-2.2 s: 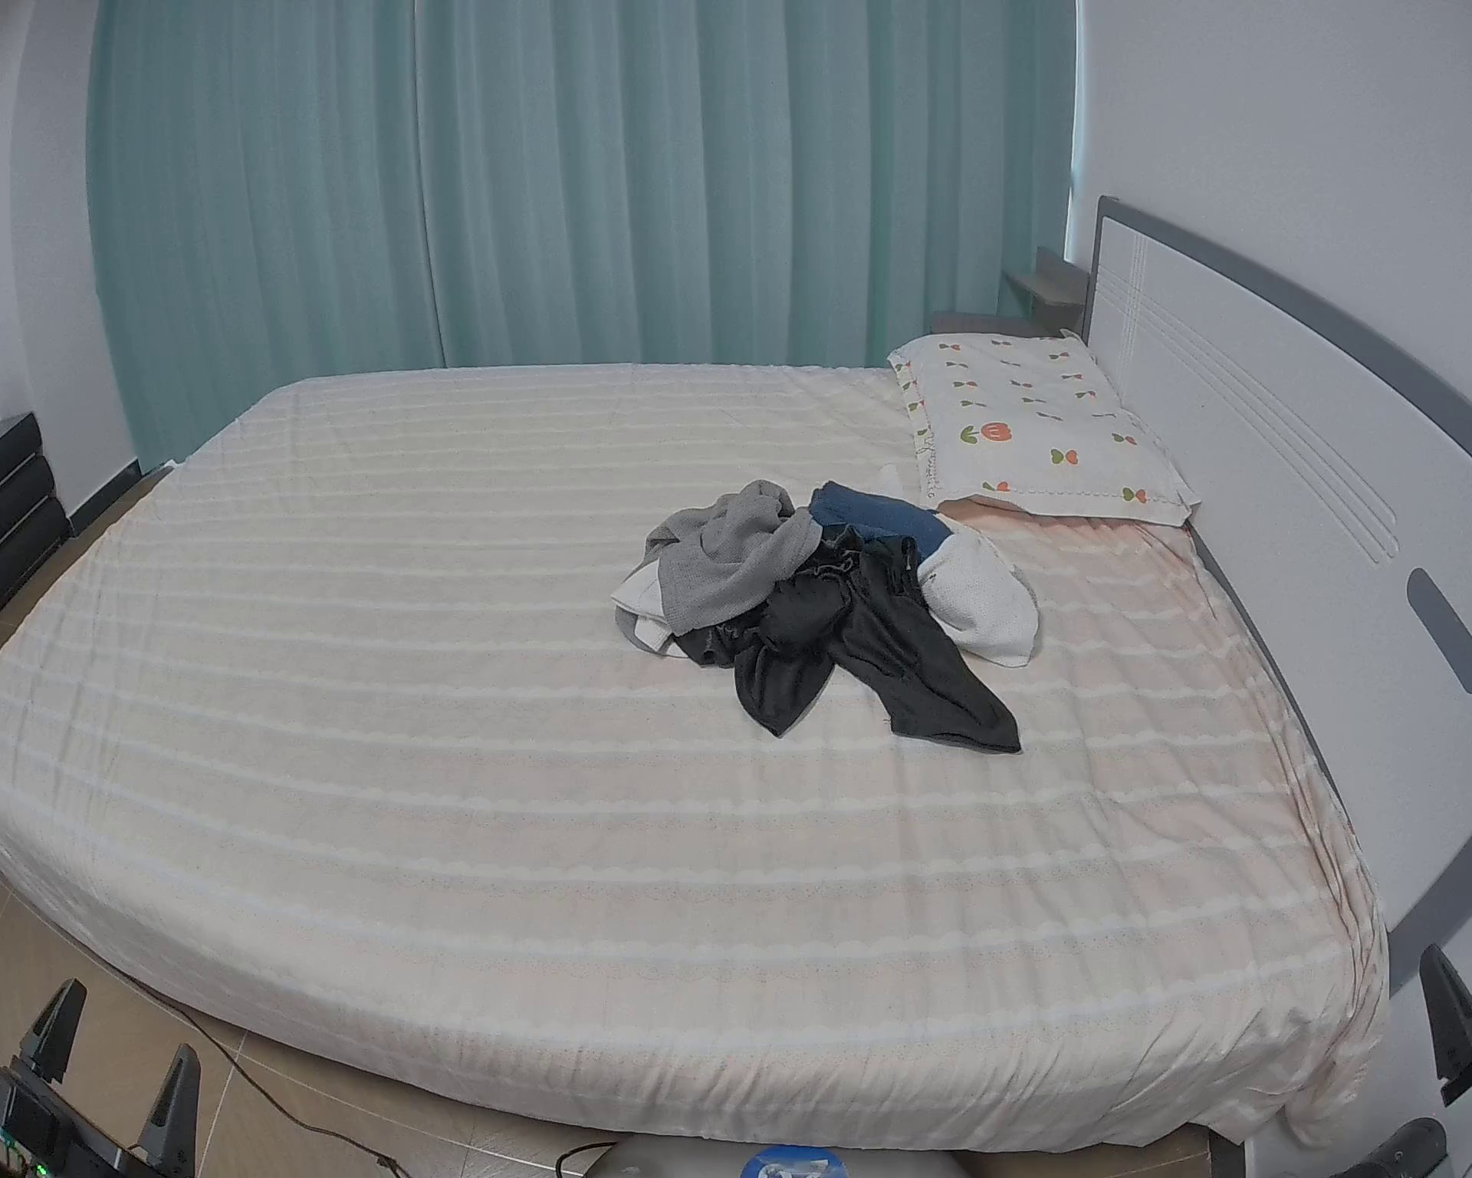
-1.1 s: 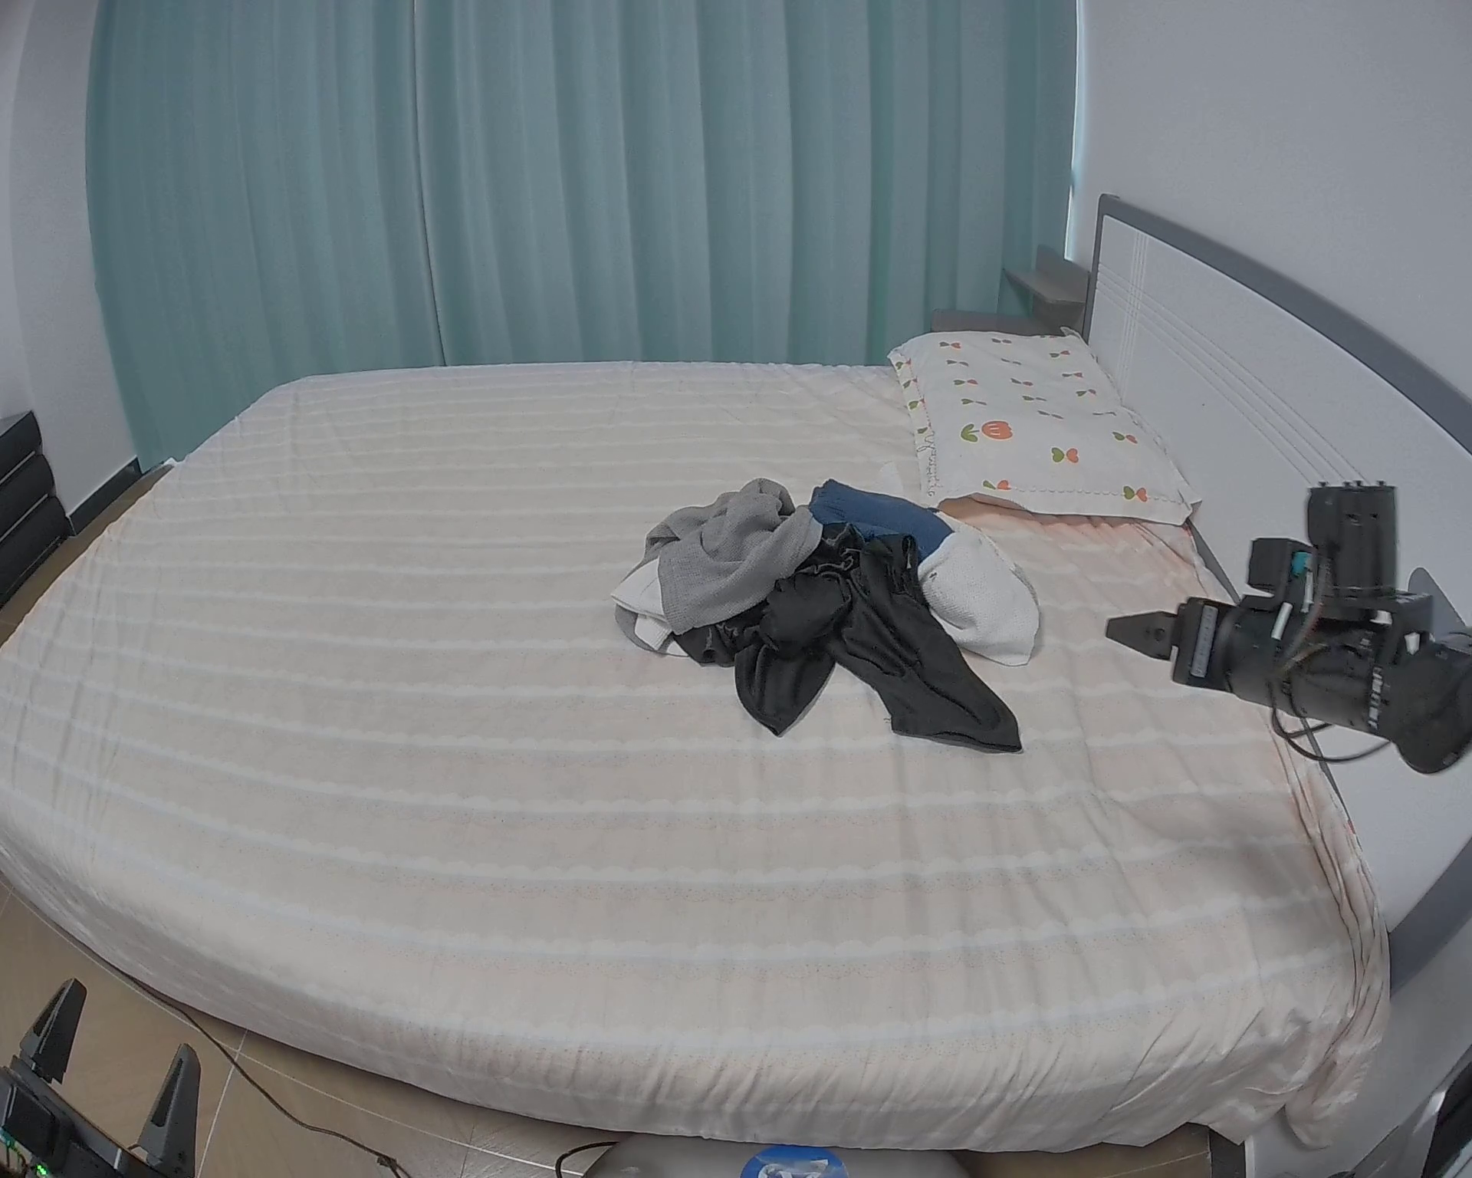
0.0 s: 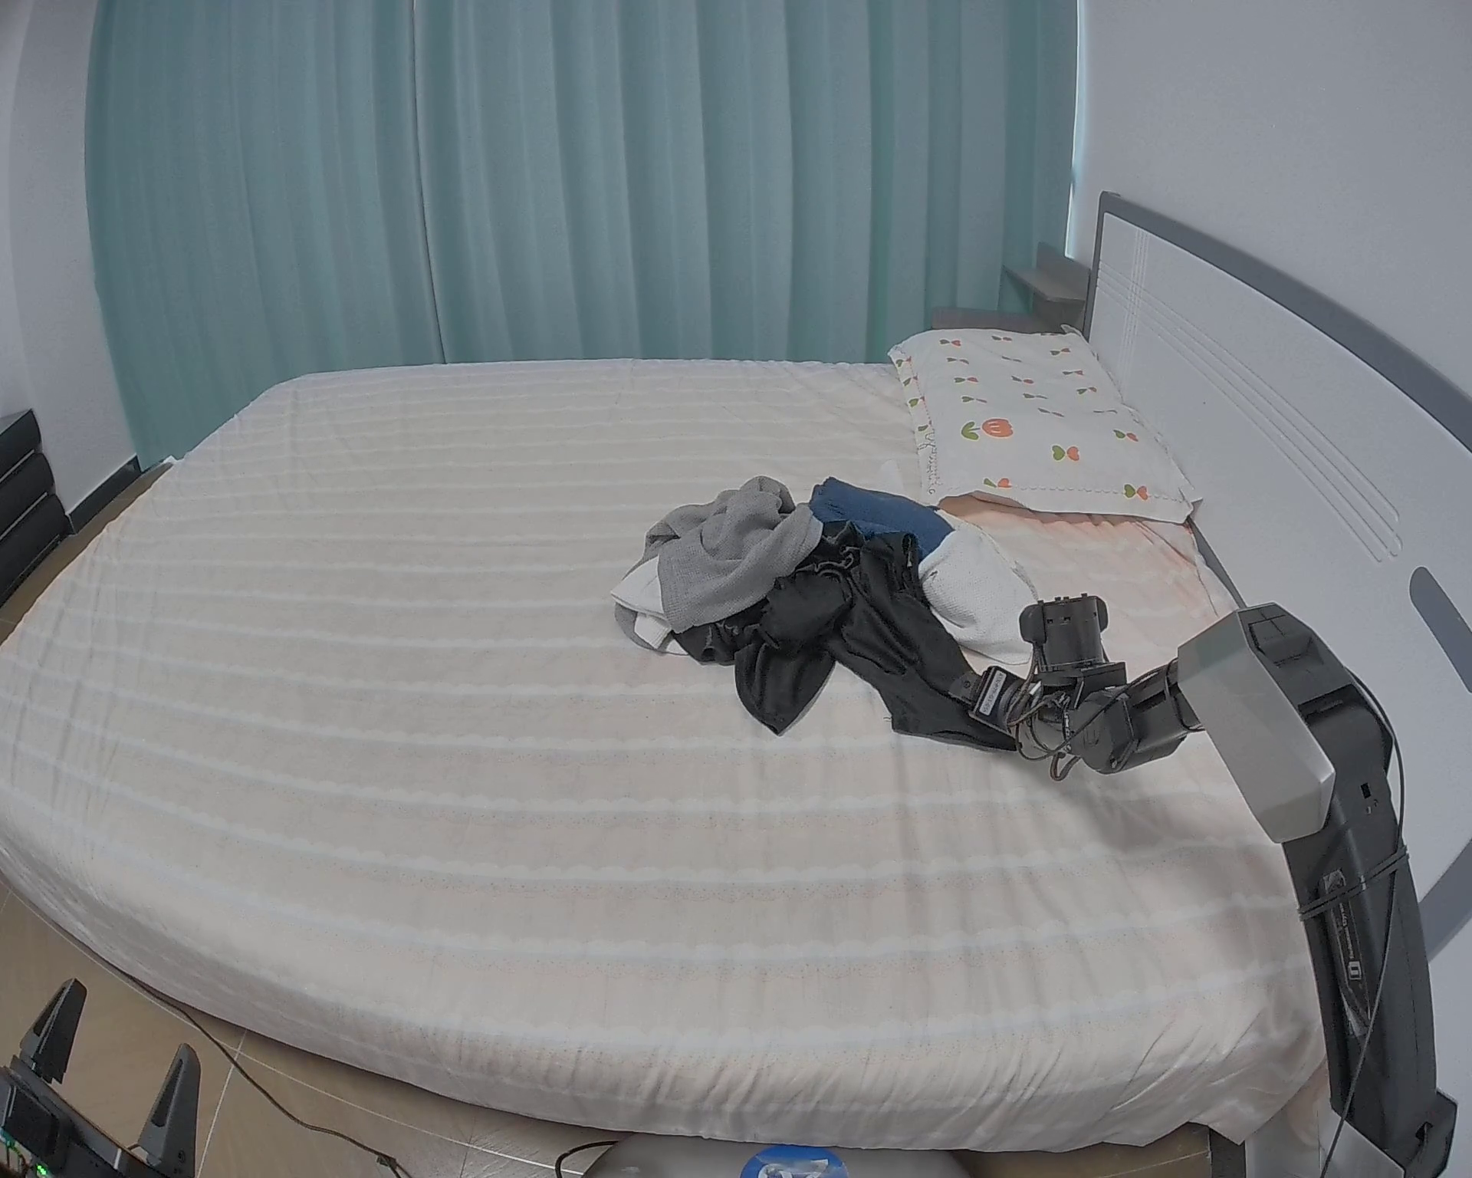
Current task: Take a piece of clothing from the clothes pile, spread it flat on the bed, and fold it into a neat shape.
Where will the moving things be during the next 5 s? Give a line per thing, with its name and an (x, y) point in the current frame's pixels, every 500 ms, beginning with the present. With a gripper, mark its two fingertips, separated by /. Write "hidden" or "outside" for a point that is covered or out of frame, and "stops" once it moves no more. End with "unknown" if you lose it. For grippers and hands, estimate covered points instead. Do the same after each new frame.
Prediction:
black T-shirt: (869, 640) (869, 640) (873, 646) (893, 683) (922, 756) (910, 671) (897, 587) (909, 549) (882, 681) (892, 673) (913, 628)
robot's left gripper: (80, 983)/(185, 1046) (80, 983)/(186, 1046) (80, 983)/(185, 1046) (78, 981)/(186, 1047) (8, 846)/(85, 908) (189, 705)/(293, 738) (498, 749)/(621, 768) (590, 789)/(710, 792) (696, 762)/(821, 751) (732, 782)/(850, 773) (764, 786)/(877, 777)
robot's right gripper: (959, 680)/(1031, 717) (963, 698)/(983, 707) (977, 715)/(981, 718) (1007, 715)/(1010, 719) (1053, 579)/(1055, 584) (1029, 376)/(1032, 383) (966, 236)/(968, 244) (960, 47)/(962, 54) (882, 389)/(887, 394) (926, 261)/(930, 268) (922, 251)/(926, 258)

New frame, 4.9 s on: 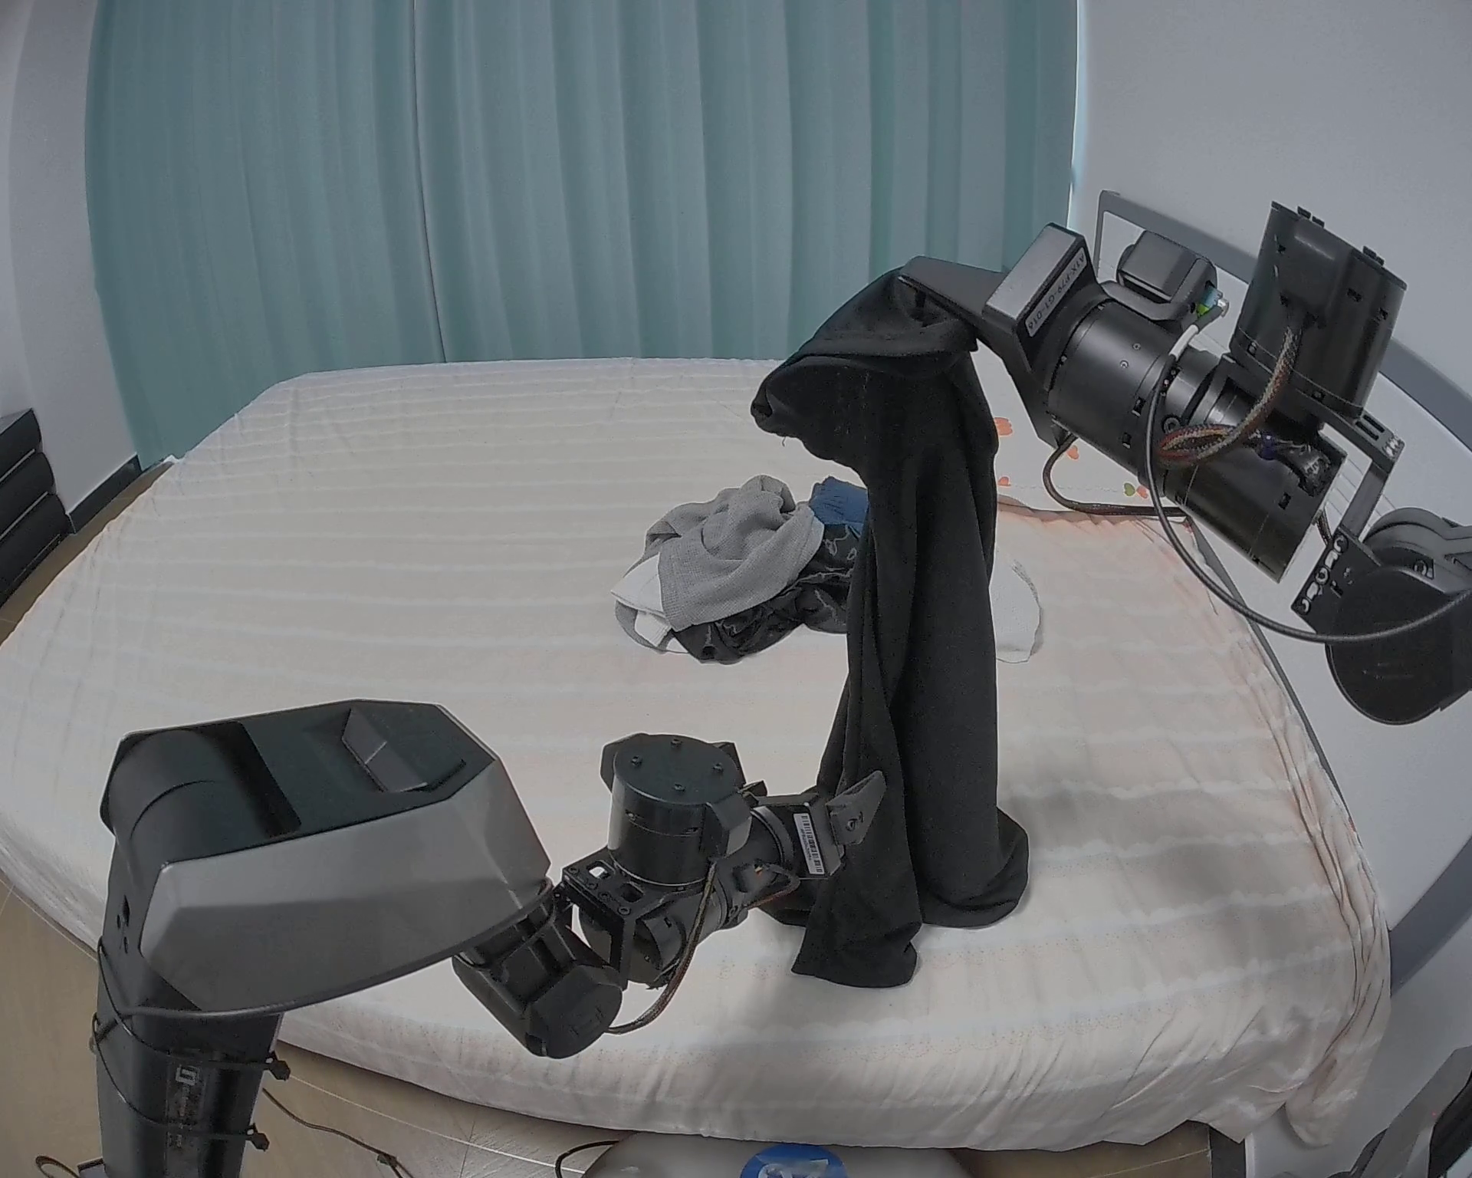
black T-shirt: (911, 633) (922, 610) (929, 591) (914, 622) (851, 609) (817, 643) (817, 736) (828, 729) (817, 729) (793, 712) (764, 693)
robot's left gripper: (761, 786)/(874, 776) (795, 791)/(902, 785) (824, 793)/(904, 771) (799, 785)/(805, 783) (611, 533)/(618, 529) (563, 608)/(570, 604) (576, 702)/(583, 698) (575, 727)/(581, 723) (552, 703)/(558, 698) (501, 654)/(507, 648) (467, 621)/(473, 616)
robot's right gripper: (923, 252)/(927, 259) (941, 208)/(945, 216) (957, 191)/(960, 199) (969, 231)/(972, 238) (1016, 220)/(1019, 226) (1019, 352)/(1023, 358) (995, 481)/(999, 486) (988, 517)/(992, 522) (978, 520)/(982, 525) (971, 482)/(975, 487) (969, 435)/(973, 440)

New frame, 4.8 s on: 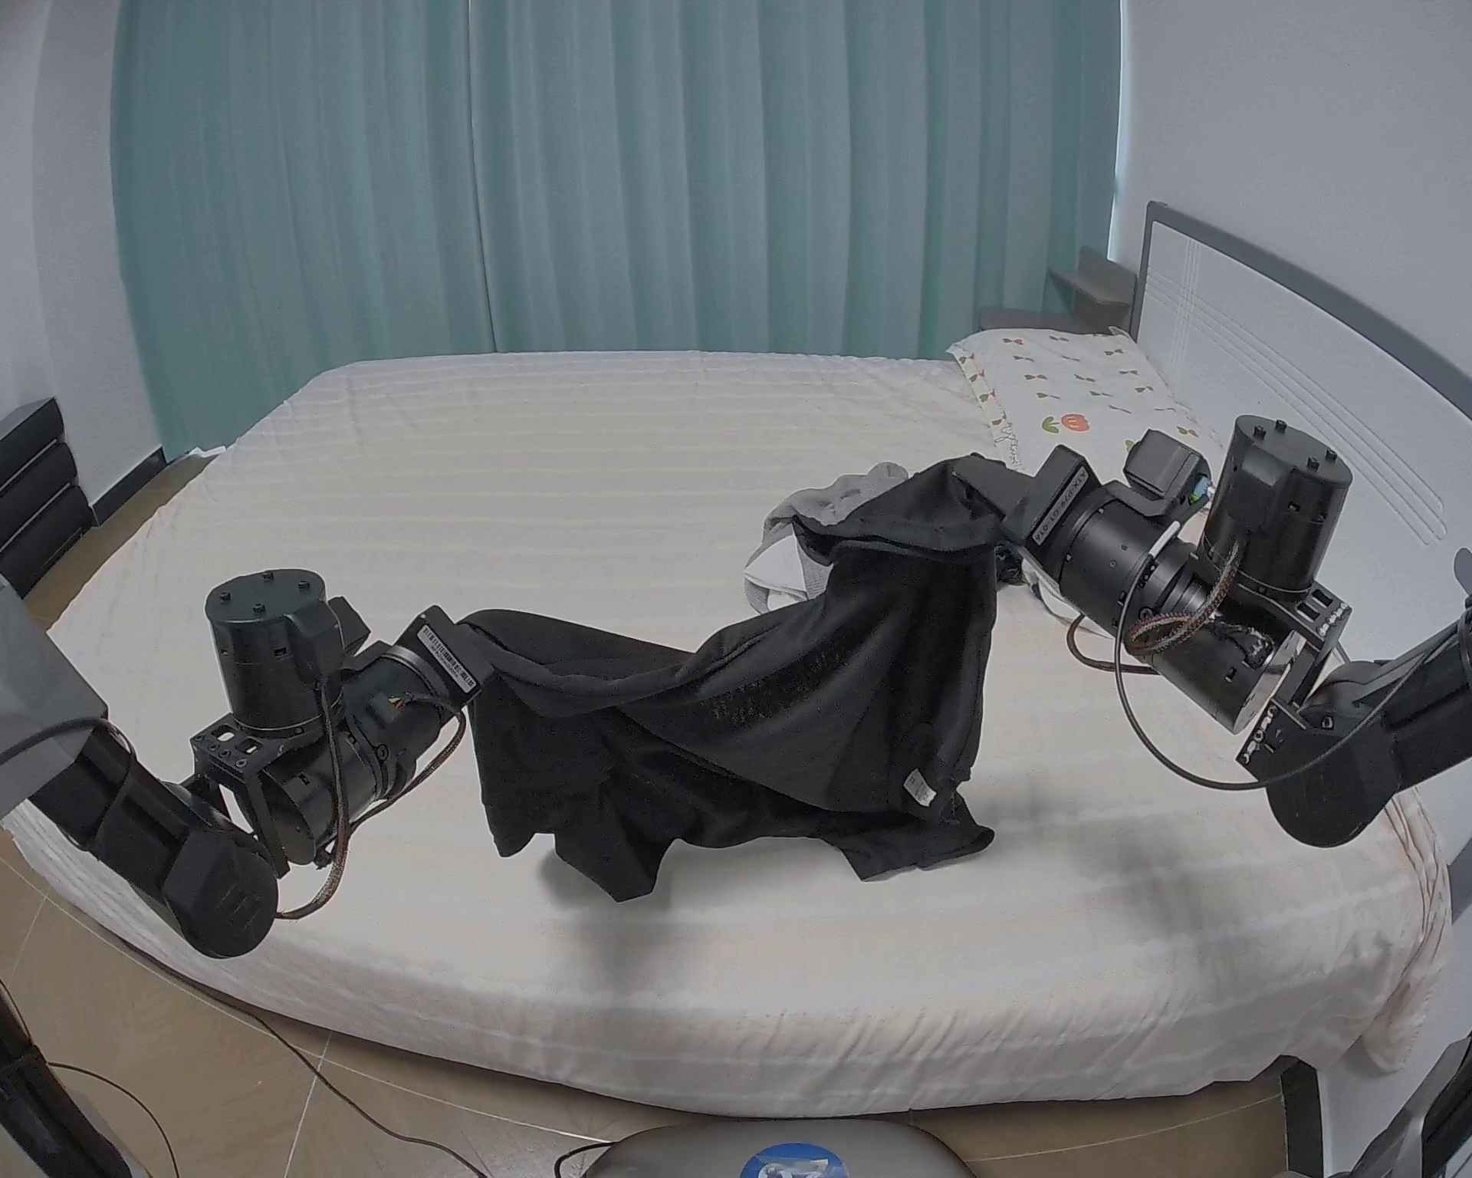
black T-shirt: (770, 699) (754, 683) (758, 685) (766, 697) (776, 711) (831, 667) (897, 610) (858, 631) (834, 718) (819, 790) (805, 823)
robot's left gripper: (481, 633)/(486, 628) (451, 607)/(456, 602) (446, 606)/(451, 600) (451, 619)/(457, 614) (468, 667)/(473, 662) (445, 645)/(451, 640) (449, 583)/(455, 577) (512, 615)/(518, 609) (557, 632)/(563, 627) (582, 684)/(599, 667) (546, 750)/(610, 683)
robot's right gripper: (972, 450)/(976, 455) (964, 418)/(968, 423) (960, 409)/(964, 414) (966, 427)/(970, 432) (1002, 450)/(1006, 455) (1156, 309)/(1157, 316) (1191, 71)/(1193, 79) (1058, 137)/(1061, 143) (975, 248)/(979, 253) (923, 396)/(932, 402) (912, 579)/(983, 618)

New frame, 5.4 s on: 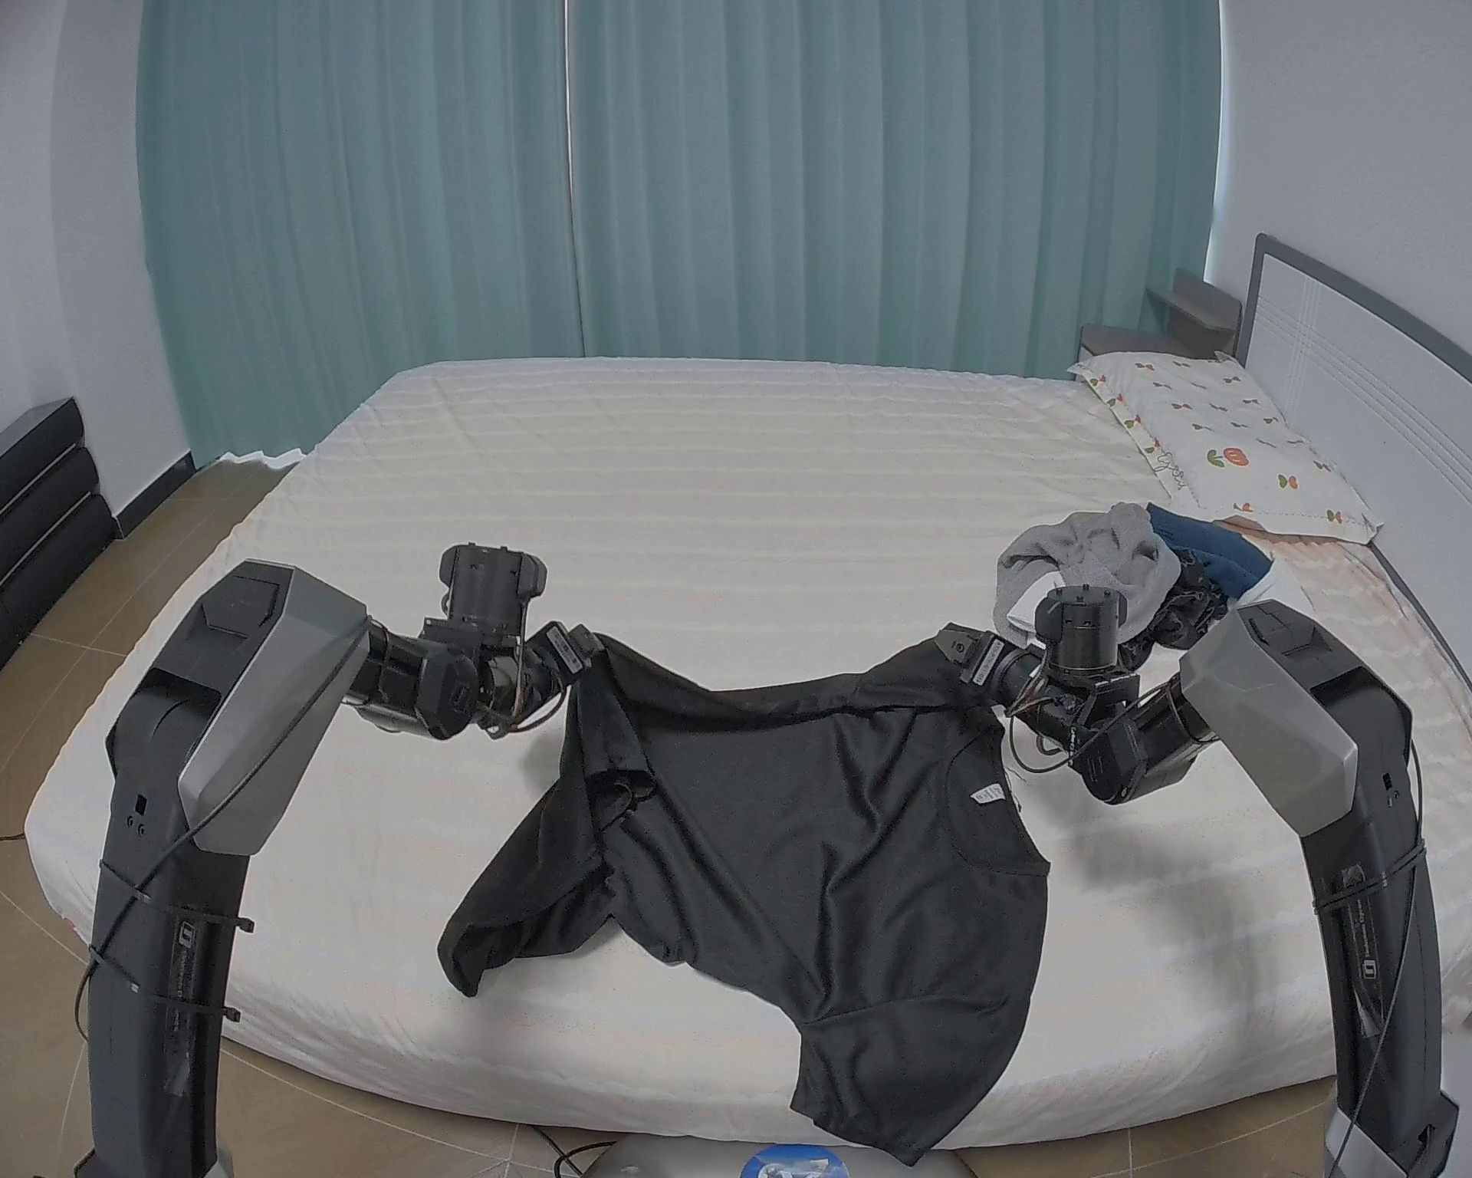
black T-shirt: (794, 849) (782, 842) (771, 834) (768, 839) (768, 842) (768, 842) (768, 842) (768, 842) (766, 841) (755, 834) (745, 832)
robot's left gripper: (518, 702)/(592, 645) (480, 640)/(564, 613) (447, 583)/(530, 575) (447, 632)/(526, 613) (456, 709)/(528, 671) (445, 725)/(503, 660) (479, 704)/(536, 637) (489, 714)/(542, 649) (498, 681)/(503, 673) (430, 610)/(432, 606) (407, 583)/(410, 579)
robot's right gripper: (952, 627)/(1021, 666) (944, 670)/(1016, 706) (924, 721)/(1000, 746) (918, 739)/(995, 761) (919, 741)/(996, 763) (923, 741)/(1000, 764) (945, 727)/(1020, 755) (940, 735)/(1013, 767) stops

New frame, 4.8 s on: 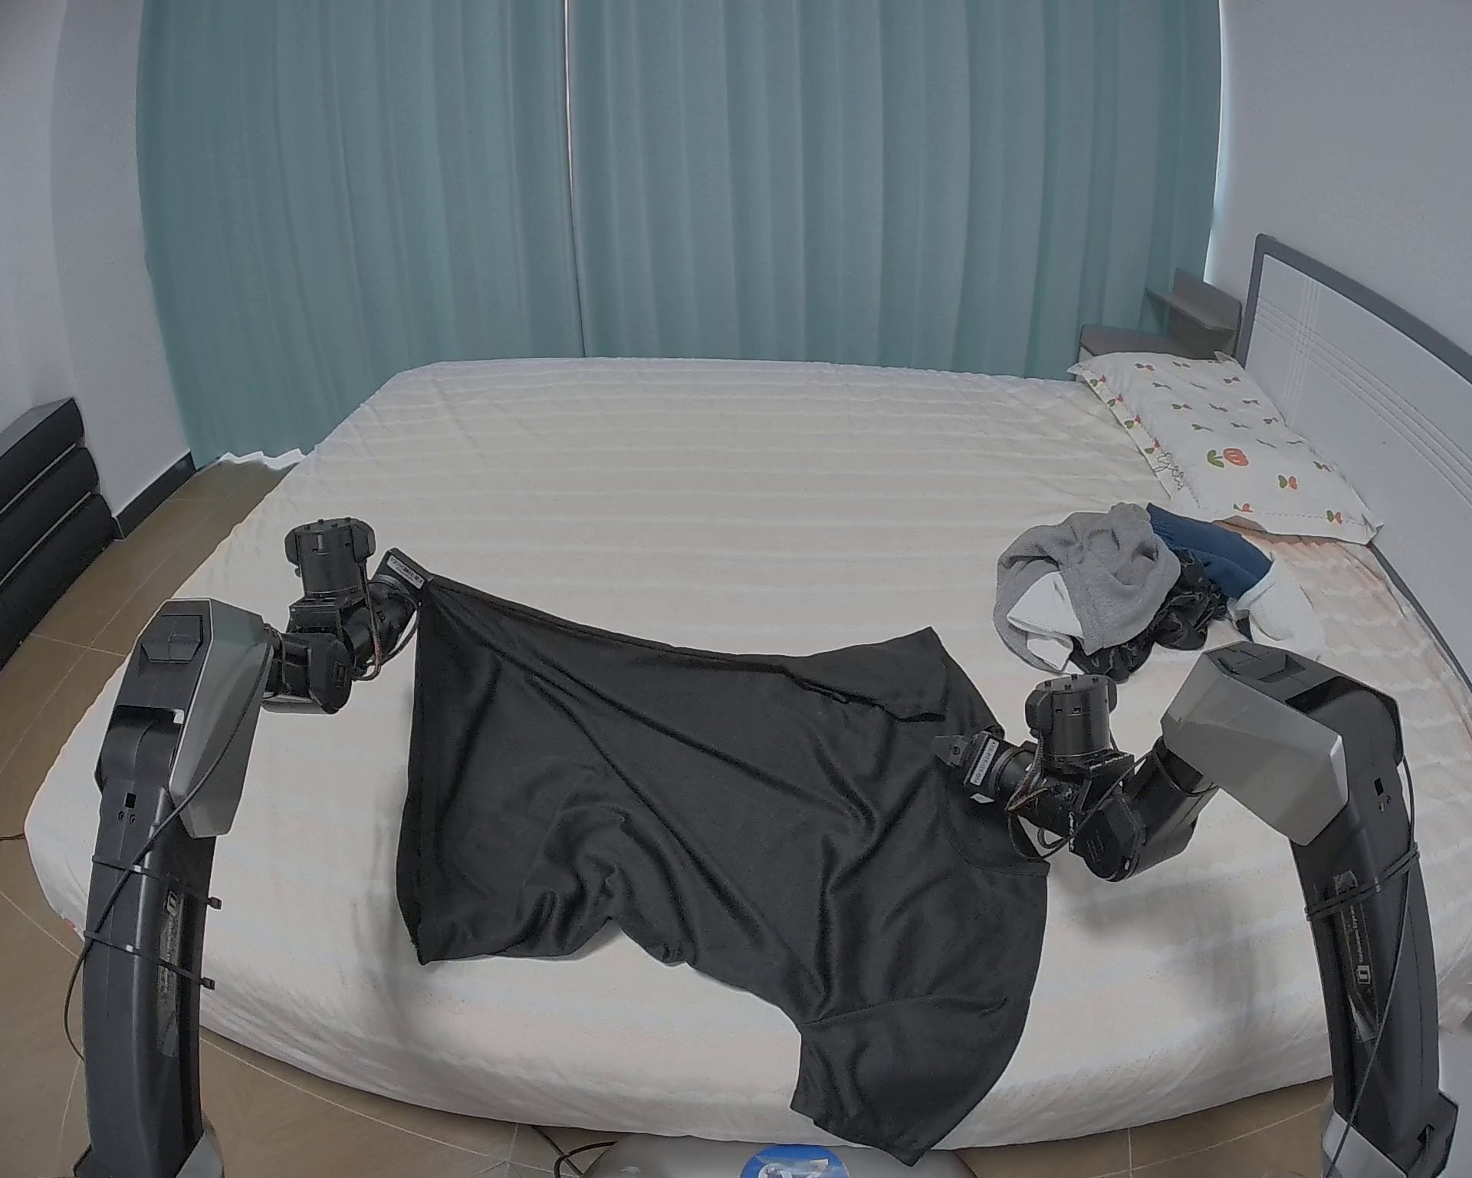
robot's left gripper: (417, 586)/(419, 582) (394, 614)/(429, 551) (396, 677)/(436, 605) (400, 774)/(445, 698) (417, 886)/(463, 803) (415, 914)/(462, 832) (411, 934)/(467, 862) (410, 952)/(471, 886) (404, 964)/(471, 904) (420, 956)/(479, 910) (434, 944)/(438, 941)
robot's right gripper: (941, 734)/(1013, 768) (943, 728)/(1014, 762) (958, 728)/(1030, 763) (989, 778)/(1061, 817) (1006, 817)/(1065, 875) (991, 842)/(1047, 892) (1062, 850)/(1065, 853) (1094, 826)/(1097, 830) (1098, 821)/(1101, 824) (1094, 820)/(1097, 823) (1086, 822)/(1107, 844)

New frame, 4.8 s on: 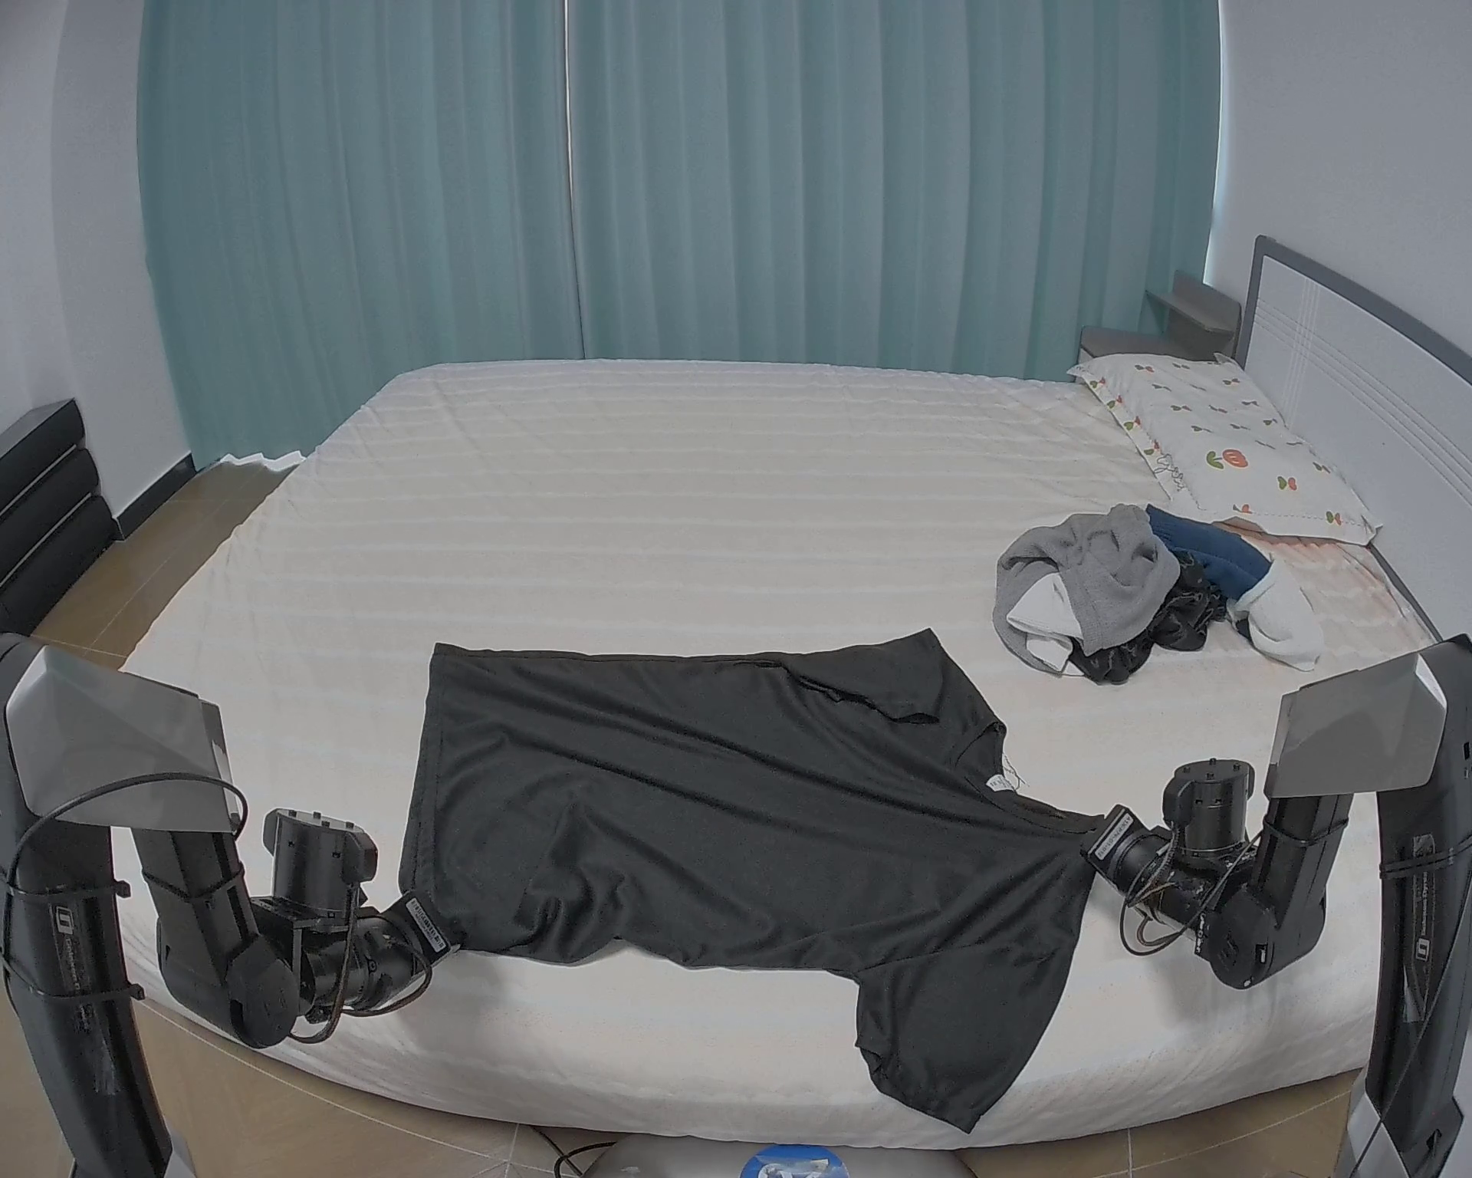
black T-shirt: (766, 831) (764, 831) (761, 831) (758, 834) (746, 844) (730, 864) (725, 873) (725, 874) (725, 874) (733, 874) (782, 872)
robot's left gripper: (443, 938)/(448, 935) (411, 936)/(414, 933) (375, 917)/(379, 914) (371, 930)/(375, 927) (331, 948)/(336, 946) (302, 967)/(306, 965) (299, 983)/(305, 981) (261, 986)/(346, 962) (316, 944)/(383, 895) (326, 921)/(380, 852) (335, 930)/(388, 862)
robot's right gripper: (1094, 829)/(1097, 832) (1064, 825)/(1121, 877) (1010, 918)/(1080, 950) (1038, 962)/(1058, 968) (1079, 1000)/(1083, 1000) (1074, 1053)/(1078, 1052) (1066, 1063)/(1070, 1062) (1031, 1011)/(1108, 1005) (1056, 912)/(1122, 932) (1038, 918)/(1104, 940) (1036, 913)/(1103, 935)

